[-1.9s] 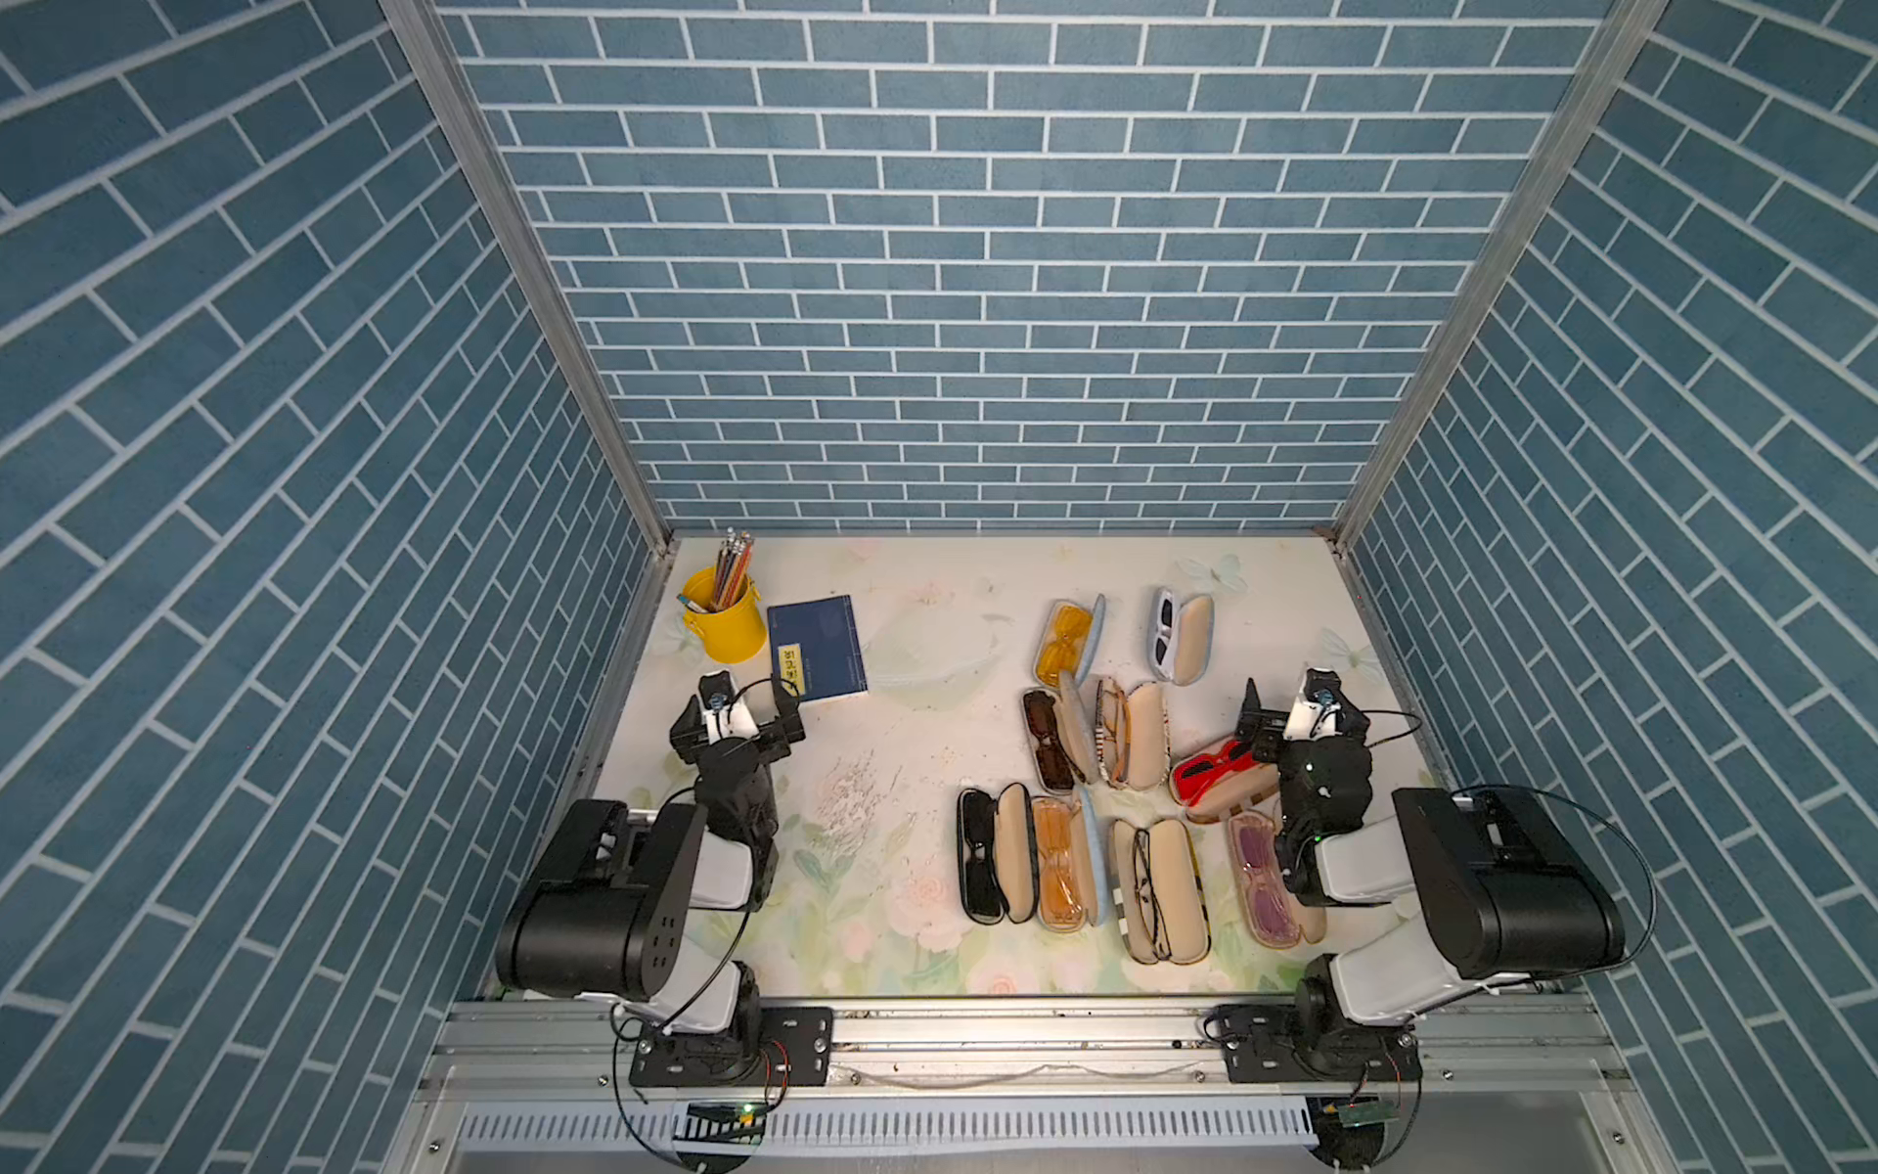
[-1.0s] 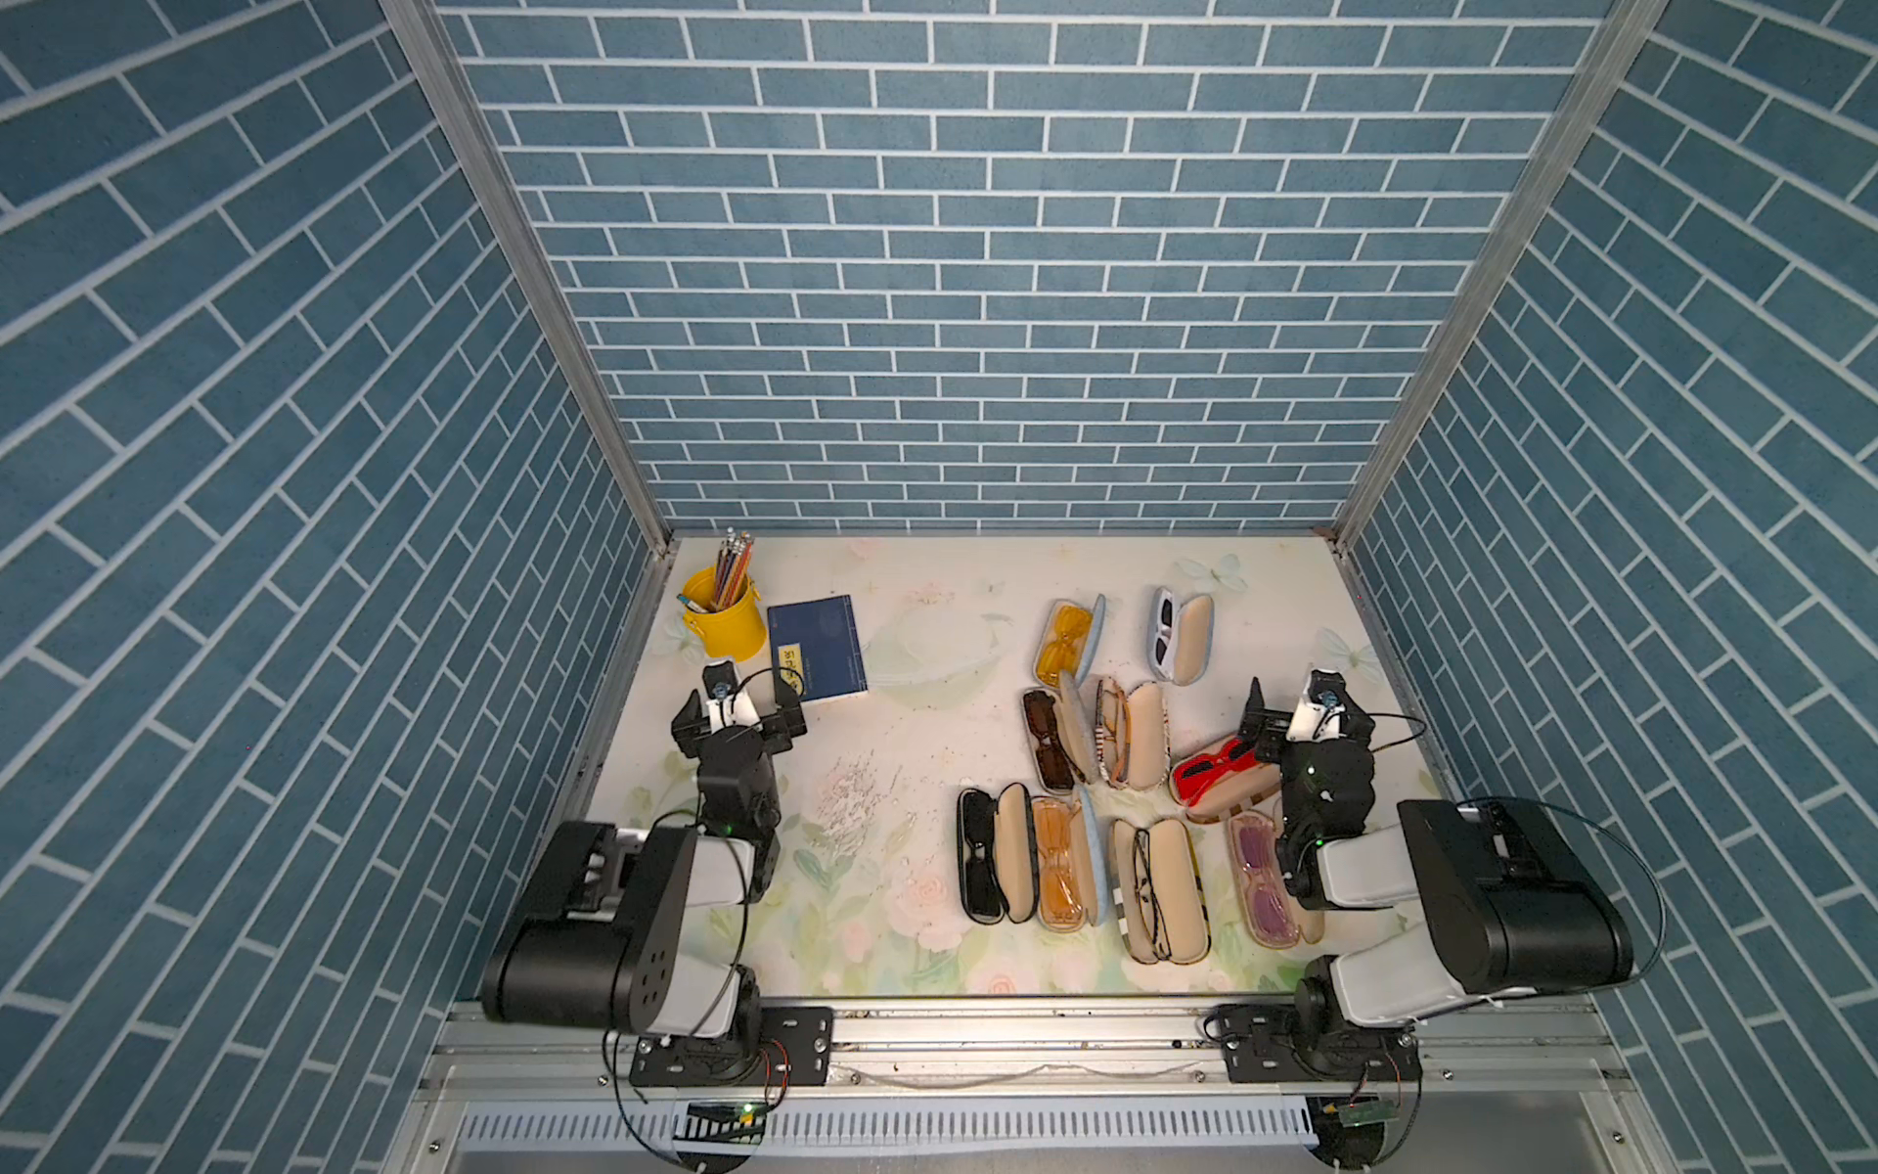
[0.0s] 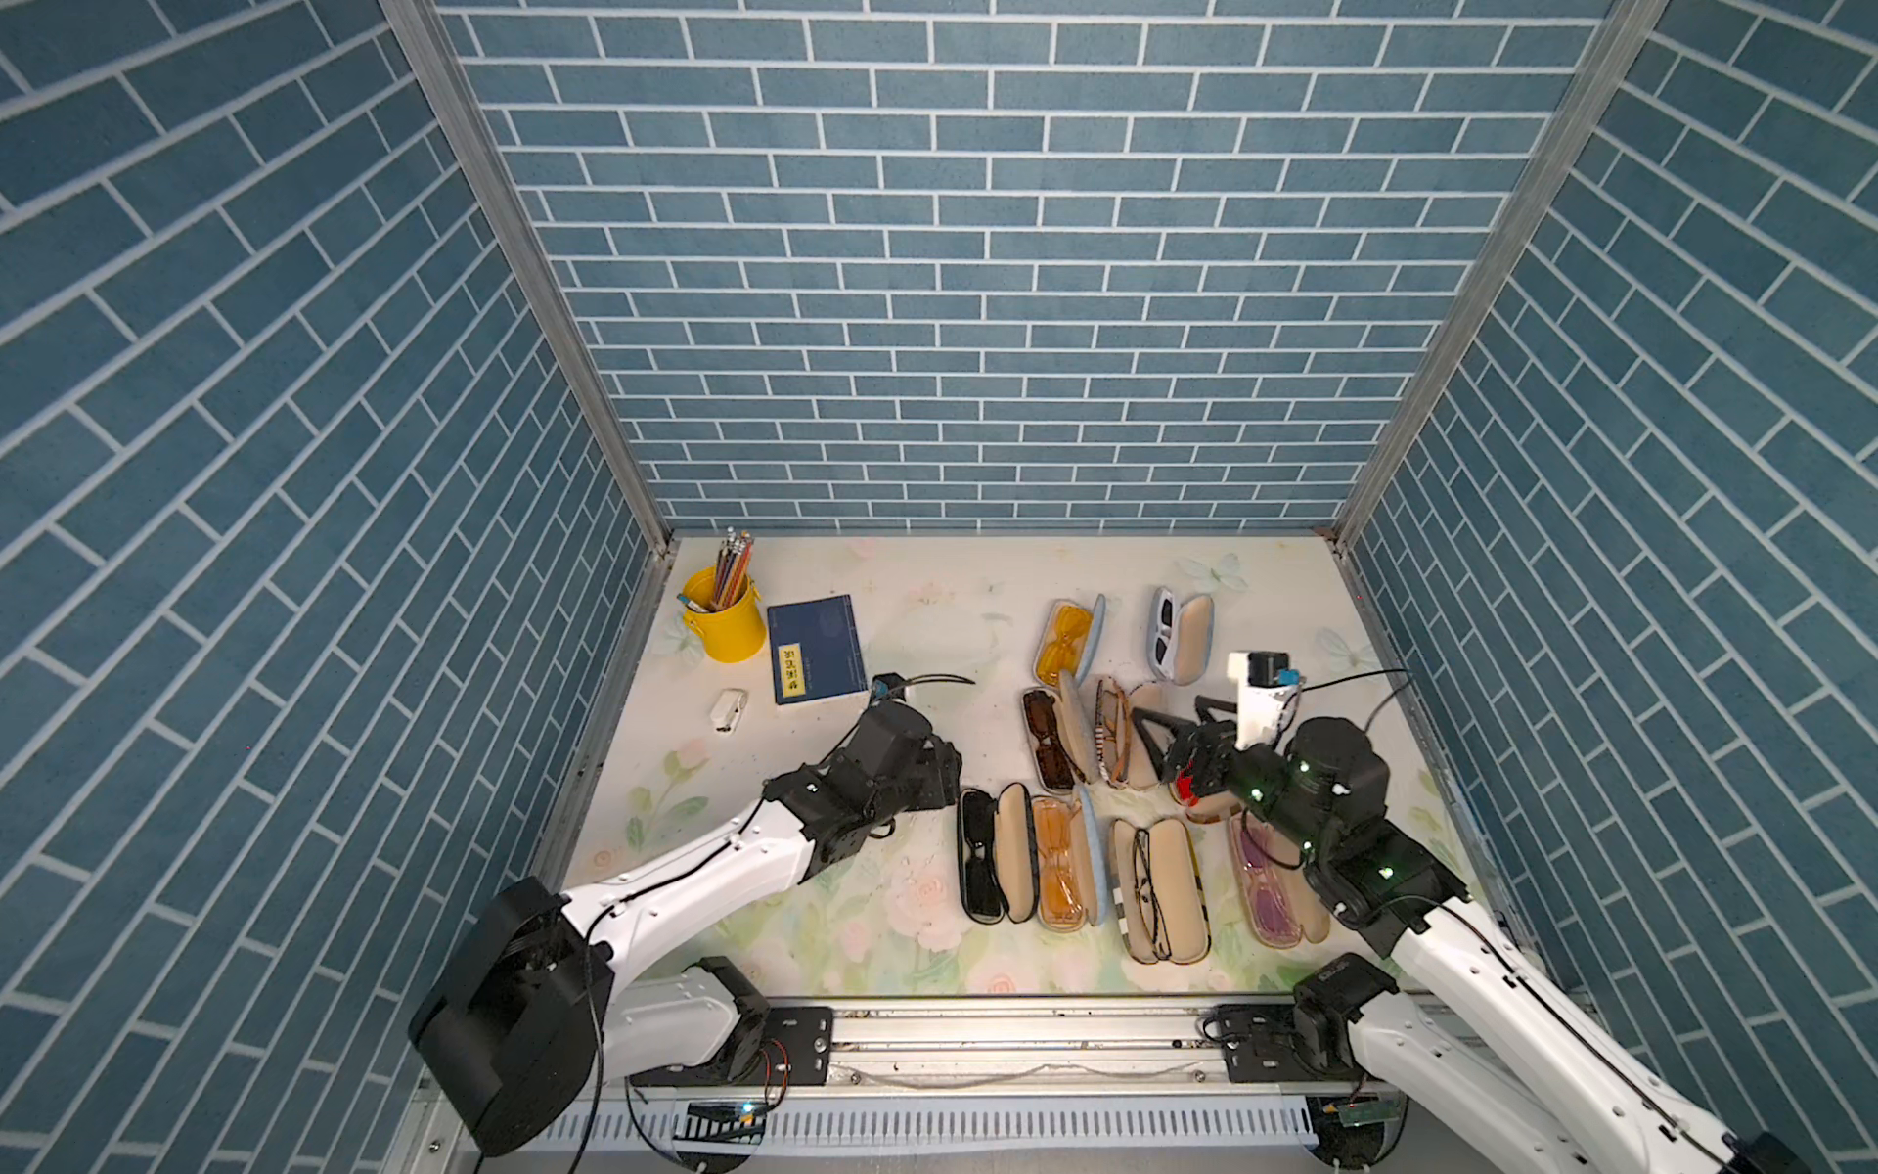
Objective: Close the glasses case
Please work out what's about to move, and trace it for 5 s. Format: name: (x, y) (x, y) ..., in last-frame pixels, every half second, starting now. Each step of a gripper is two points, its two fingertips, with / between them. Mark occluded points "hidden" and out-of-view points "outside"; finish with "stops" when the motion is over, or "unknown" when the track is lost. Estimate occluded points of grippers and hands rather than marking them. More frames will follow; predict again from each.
black glasses case with black sunglasses: (995, 854) (995, 854) (997, 859) (998, 860) (1000, 862) (996, 863) (992, 864) (990, 865) (979, 867) (964, 870) (950, 872)
robot's left gripper: (913, 767)/(961, 763) (951, 809)/(972, 810) (958, 831)/(978, 833) (954, 836)/(972, 838) (966, 847)/(973, 848) (959, 854)/(965, 855) (956, 856)/(962, 856) (955, 853)/(960, 853) (946, 856)/(950, 856) (926, 857)/(931, 857) (910, 863)/(914, 862)
robot's right gripper: (1137, 712)/(1195, 704) (1090, 773)/(1145, 758) (1081, 784)/(1137, 768) (1081, 793)/(1138, 776) (1078, 799)/(1134, 781) (1055, 820)/(1109, 798) (1030, 849)/(1065, 832) (1006, 853)/(1029, 842) (997, 859)/(1017, 849) (982, 854)/(1002, 844) (966, 857)/(985, 847)

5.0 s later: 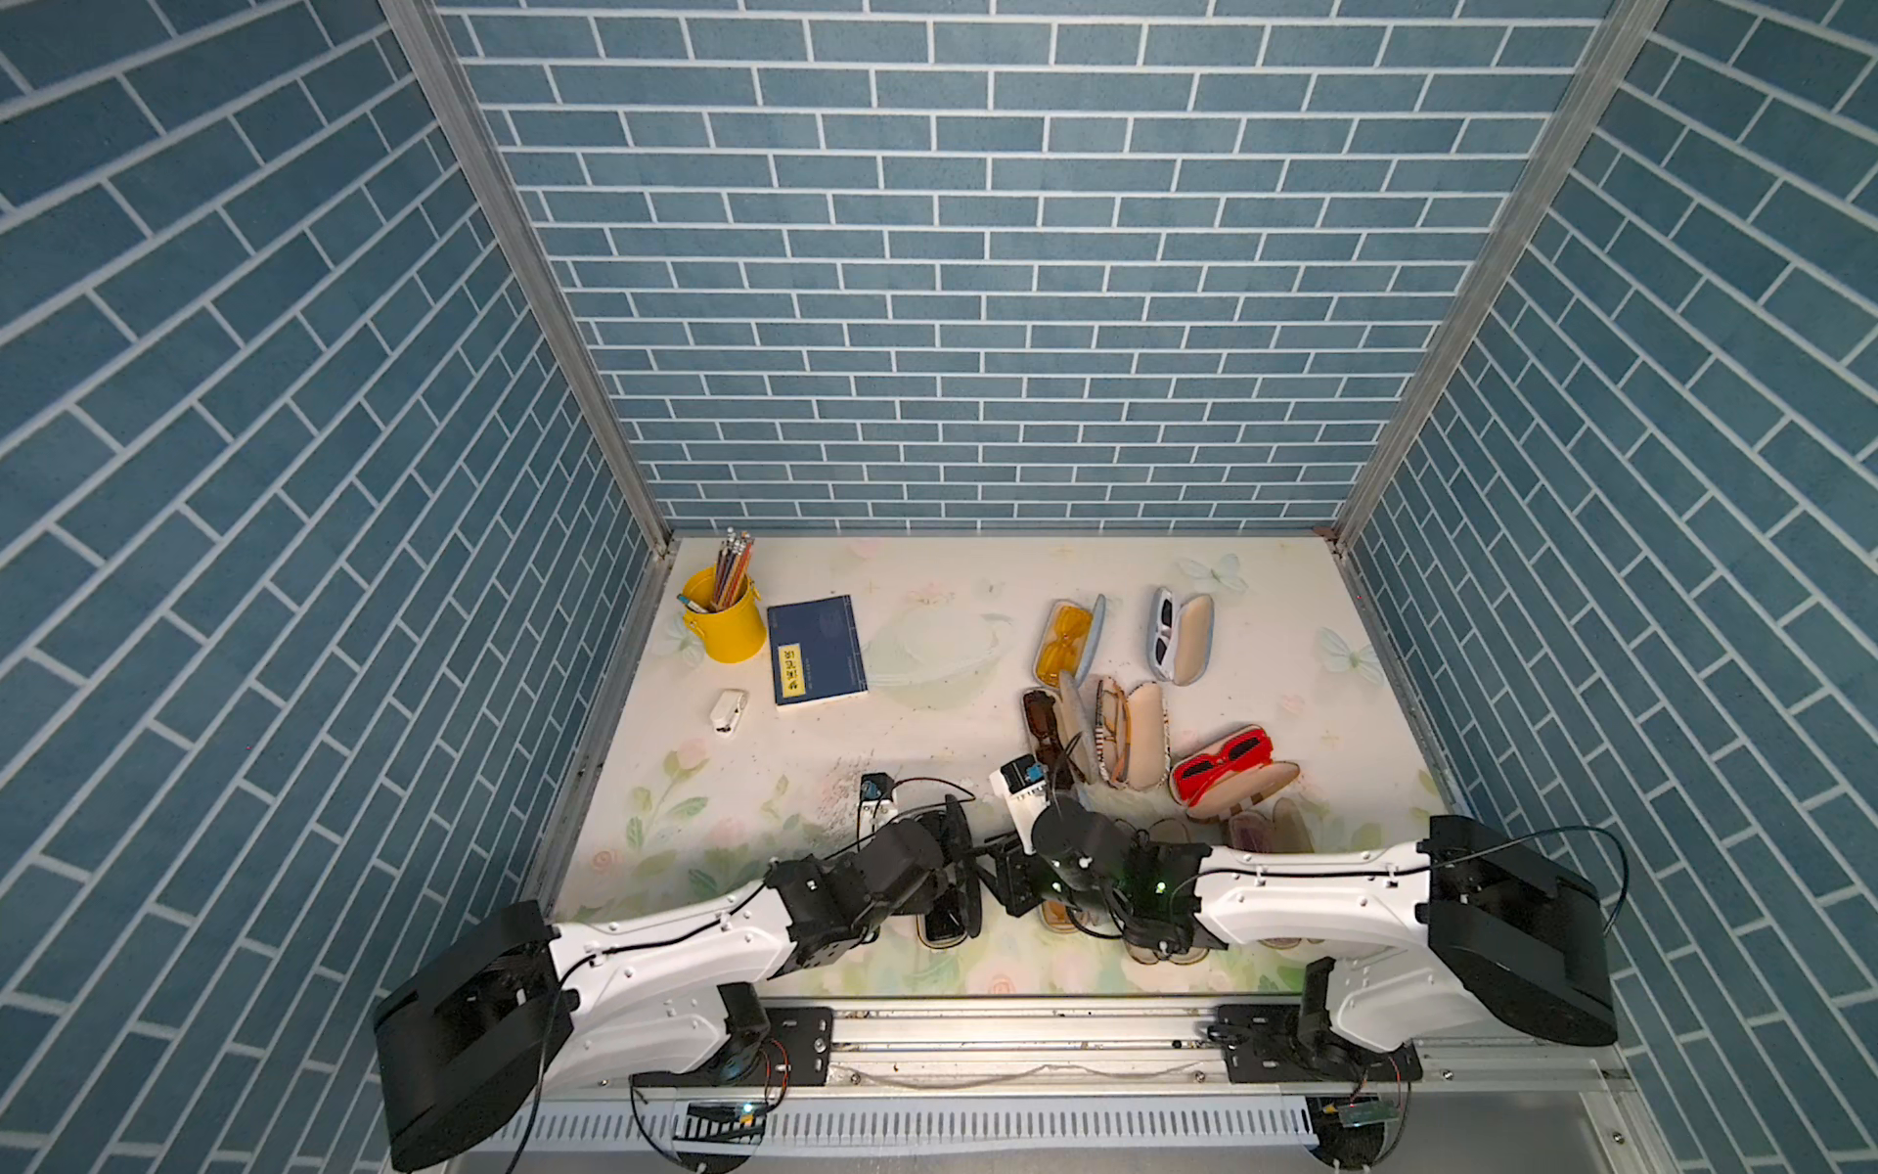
robot's right gripper: (967, 857)/(986, 847) (958, 854)/(977, 844) (948, 864)/(965, 854) (942, 863)/(956, 855) (940, 860)/(954, 852) (937, 858)/(951, 850) (936, 857)/(950, 849) (930, 855)/(945, 846) (926, 853)/(941, 845) stops

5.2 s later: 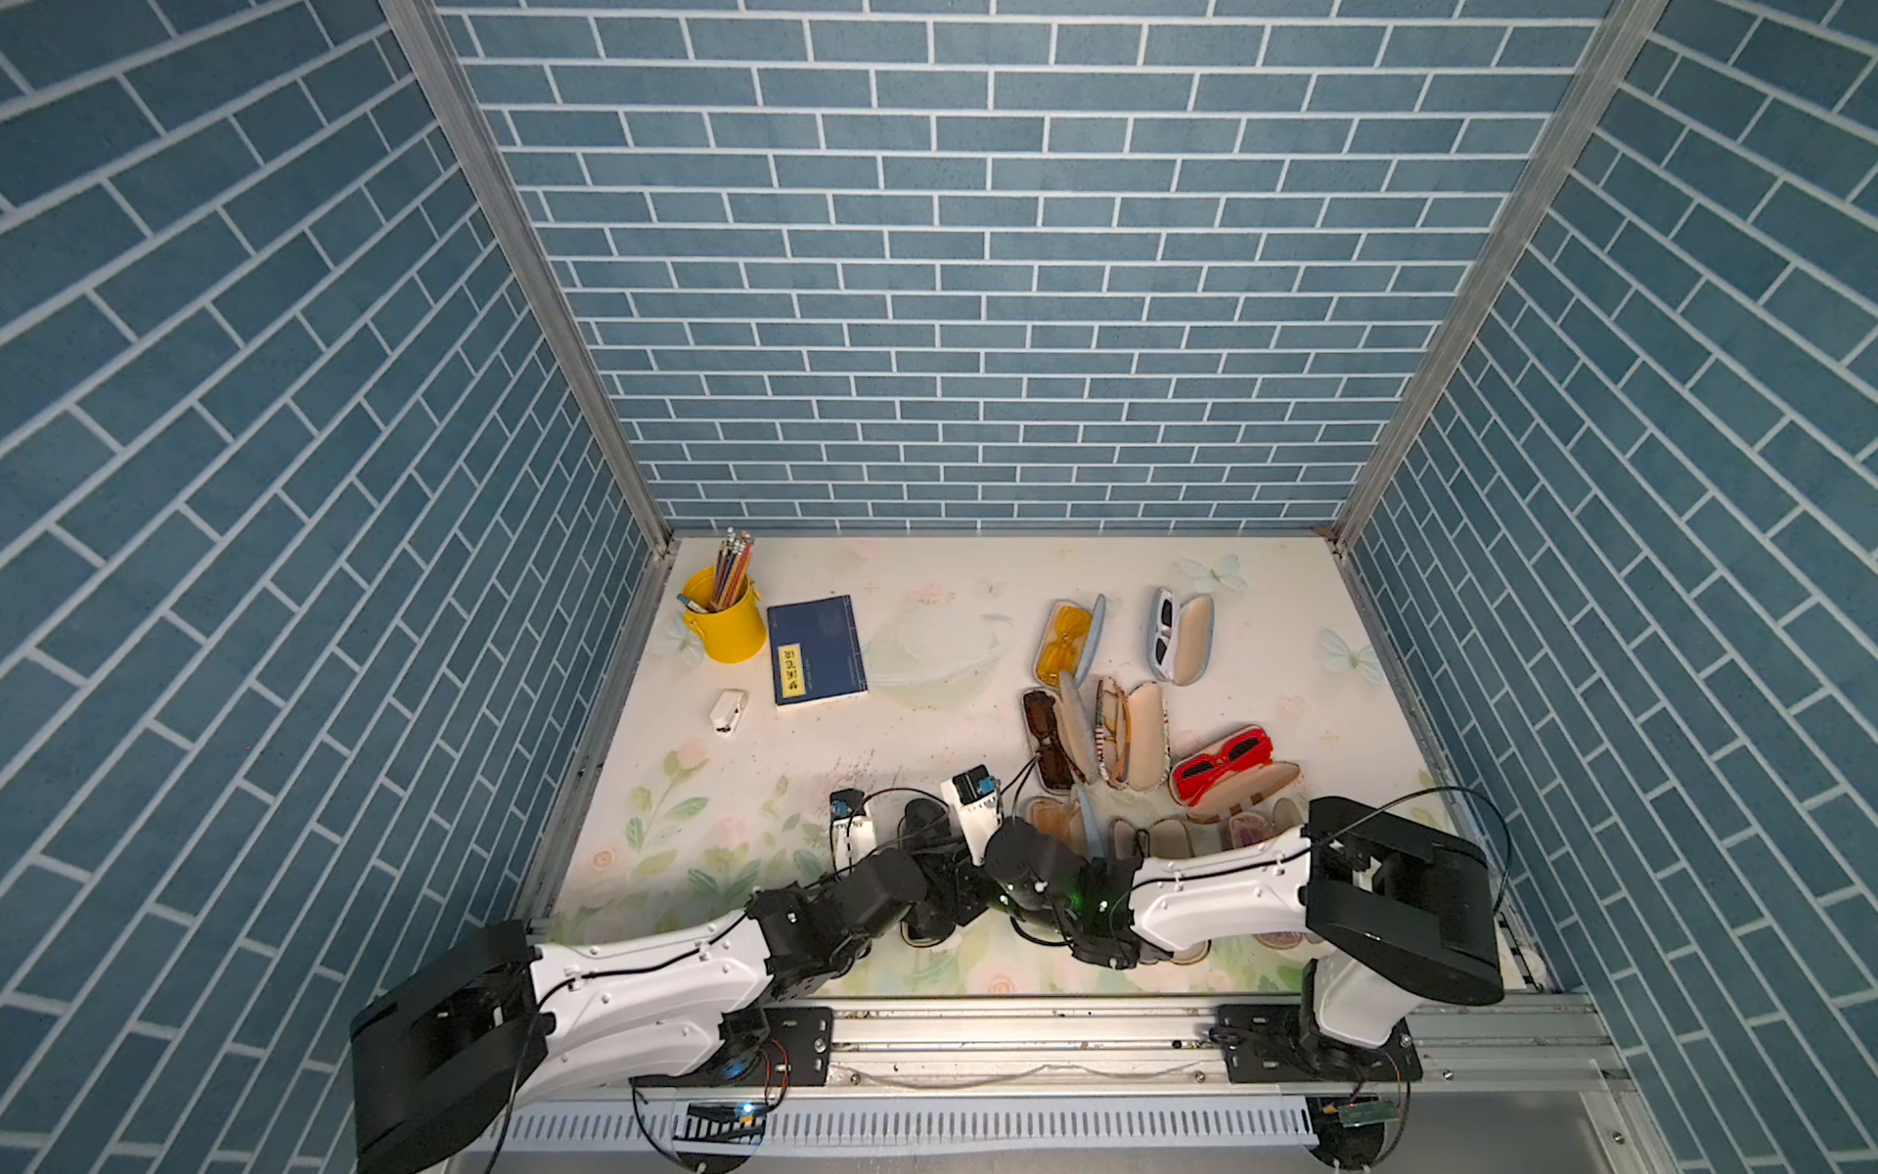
robot's left gripper: (901, 862)/(902, 862) (905, 861)/(912, 860) (891, 841)/(904, 838) (886, 827)/(928, 818) (987, 836)/(1037, 840) (1031, 864)/(1071, 871) (1030, 867)/(1062, 872) (1033, 862)/(1056, 865) (1041, 859)/(1055, 860) (1025, 859)/(1043, 861) (1002, 861)/(1026, 863)
robot's right gripper: (915, 859)/(929, 850) (904, 865)/(919, 856) (906, 863)/(925, 853) (947, 834)/(980, 818) (1064, 803)/(1112, 788) (1104, 832)/(1153, 819) (1105, 839)/(1153, 825) (1103, 846)/(1150, 833) (1097, 851)/(1142, 837) stops

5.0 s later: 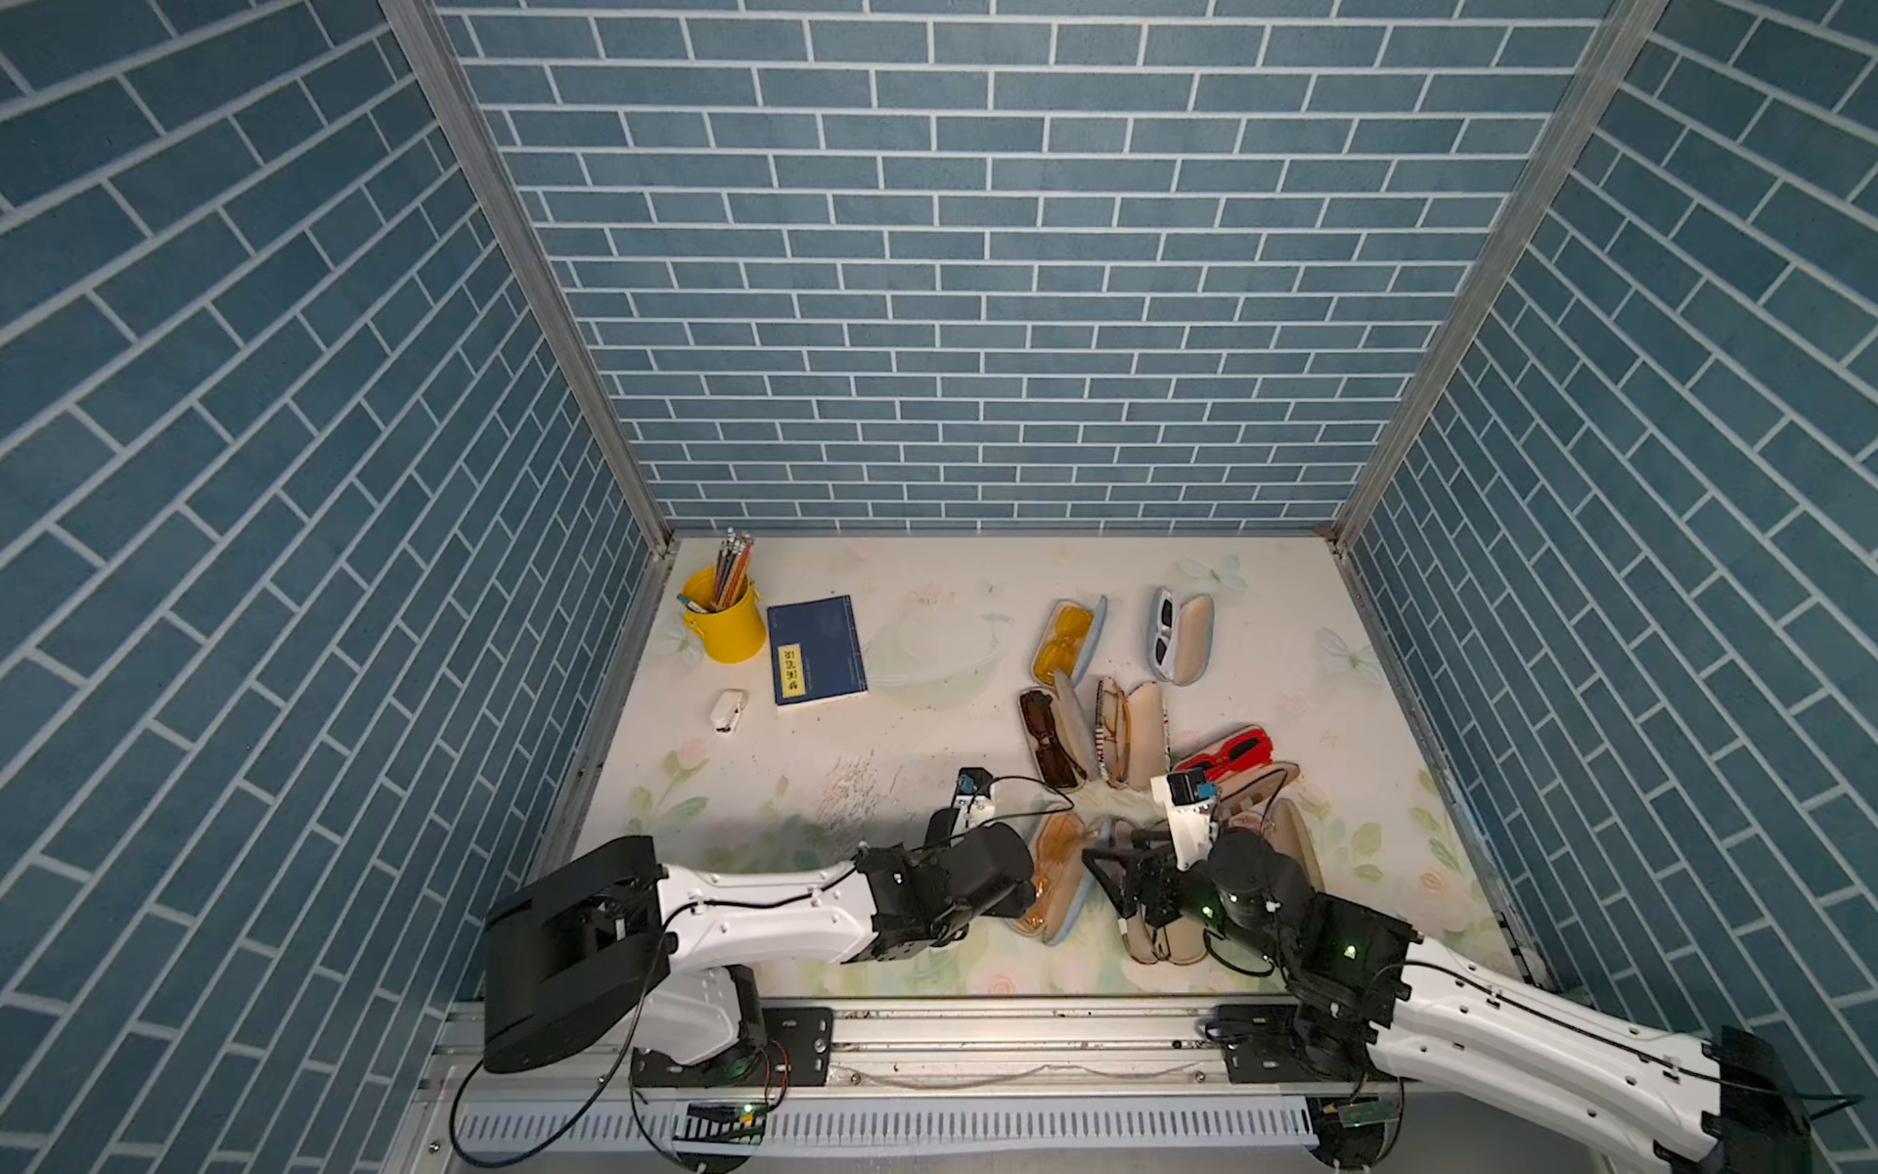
light blue glasses case with orange glasses: (1053, 875) (1052, 873) (1046, 869) (1039, 866) (1035, 865) (1023, 867) (1013, 872) stops
robot's left gripper: (1002, 860)/(1026, 862) (991, 848)/(1018, 851) (1012, 829)/(1040, 835) (1009, 833)/(1032, 839) (1004, 847)/(1017, 850) (987, 856)/(998, 858) (981, 858)/(991, 859) stops
robot's right gripper: (1088, 853)/(1132, 838) (1085, 864)/(1123, 850) (1080, 872)/(1119, 856) (1081, 871)/(1120, 855) (1080, 872)/(1118, 856) (1069, 880)/(1107, 864) (1045, 881)/(1080, 863) (1029, 876)/(1064, 859) (1014, 872)/(1049, 855) stops

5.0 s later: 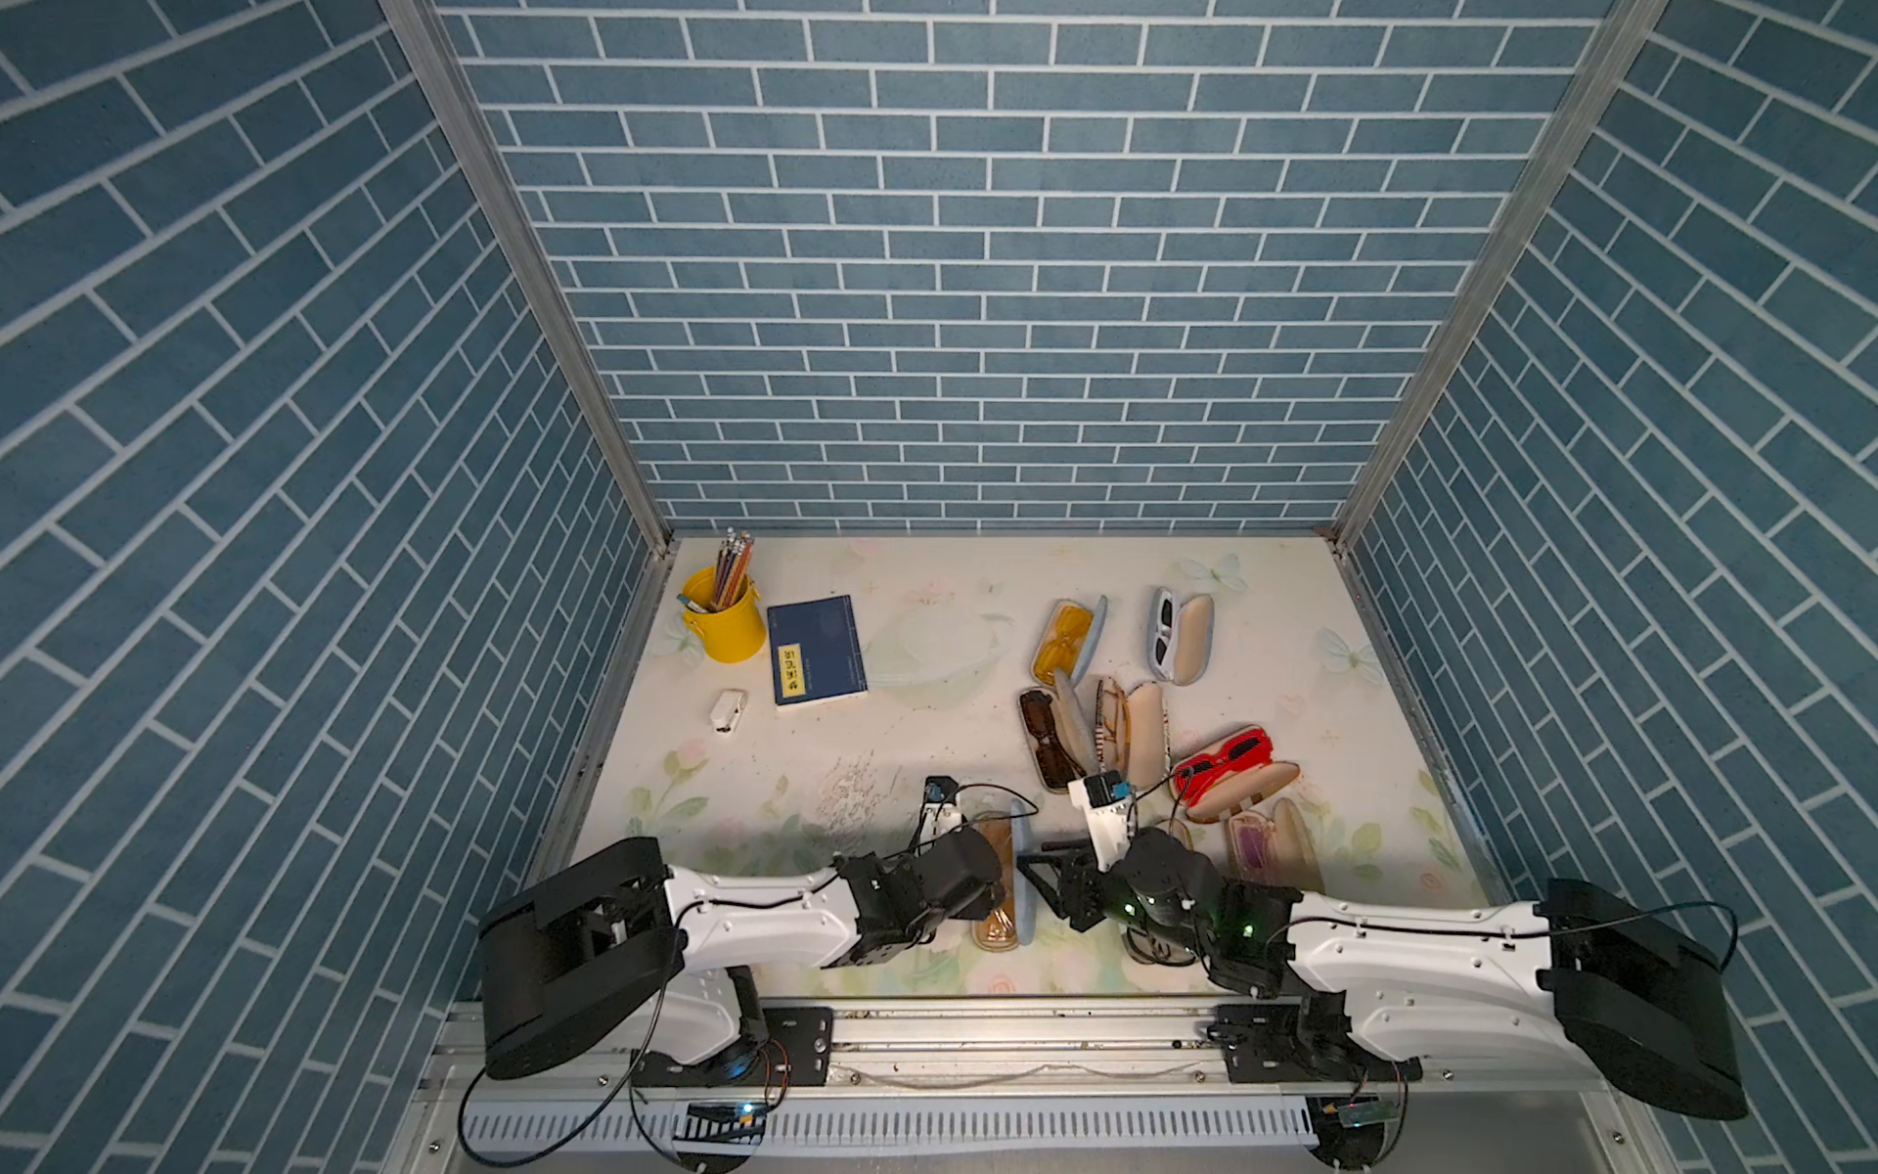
robot's right gripper: (1021, 861)/(1043, 851) (1017, 863)/(1034, 856) (1017, 864)/(1031, 858) (1016, 863)/(1030, 857) (1014, 861)/(1026, 855) (1010, 858)/(1023, 853) (1004, 856)/(1016, 850) (991, 856)/(1003, 851) (980, 862)/(993, 857) (967, 858)/(981, 852) (959, 861)/(976, 854)

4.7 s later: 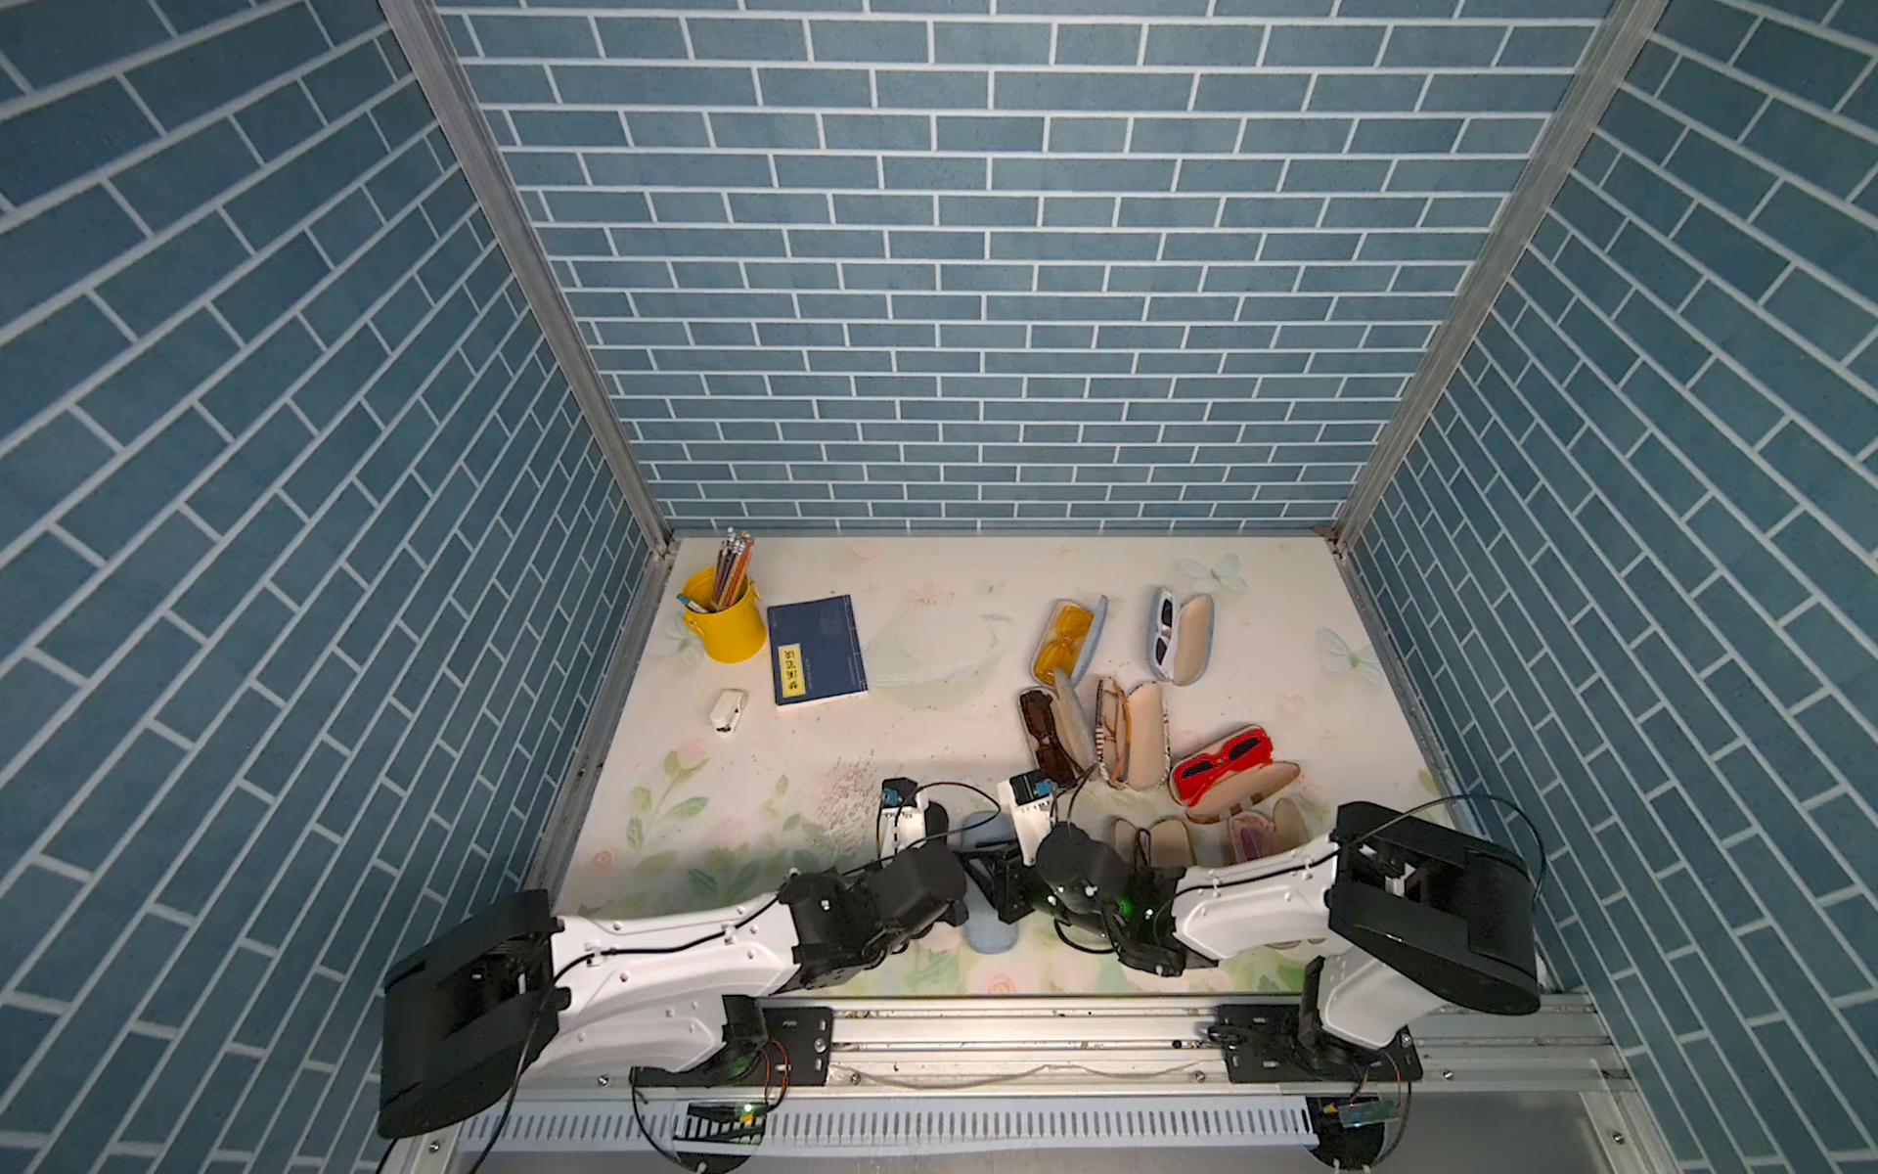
tan glasses case with thin-framed glasses: (1159, 889) (1159, 889) (1159, 889) (1159, 889) (1159, 889) (1152, 889) (1133, 889) (1120, 891) (1103, 894) (1088, 893) (1083, 892)
robot's left gripper: (945, 860)/(961, 859) (957, 839)/(986, 837) (998, 847)/(1047, 850) (1089, 877)/(1136, 887) (1114, 880)/(1152, 890) (1110, 877)/(1134, 882) (1089, 891)/(1102, 894) (1083, 893)/(1095, 895) (1064, 891)/(1075, 892) (1049, 887)/(1058, 888) (1044, 888)/(1053, 888)
robot's right gripper: (963, 861)/(977, 854) (967, 867)/(987, 858) (1065, 824)/(1099, 816) (1137, 829)/(1185, 828) (1141, 838)/(1190, 838) (1139, 842)/(1188, 841) (1130, 851)/(1176, 848) (1125, 851)/(1167, 848) (1112, 856)/(1145, 849) stops

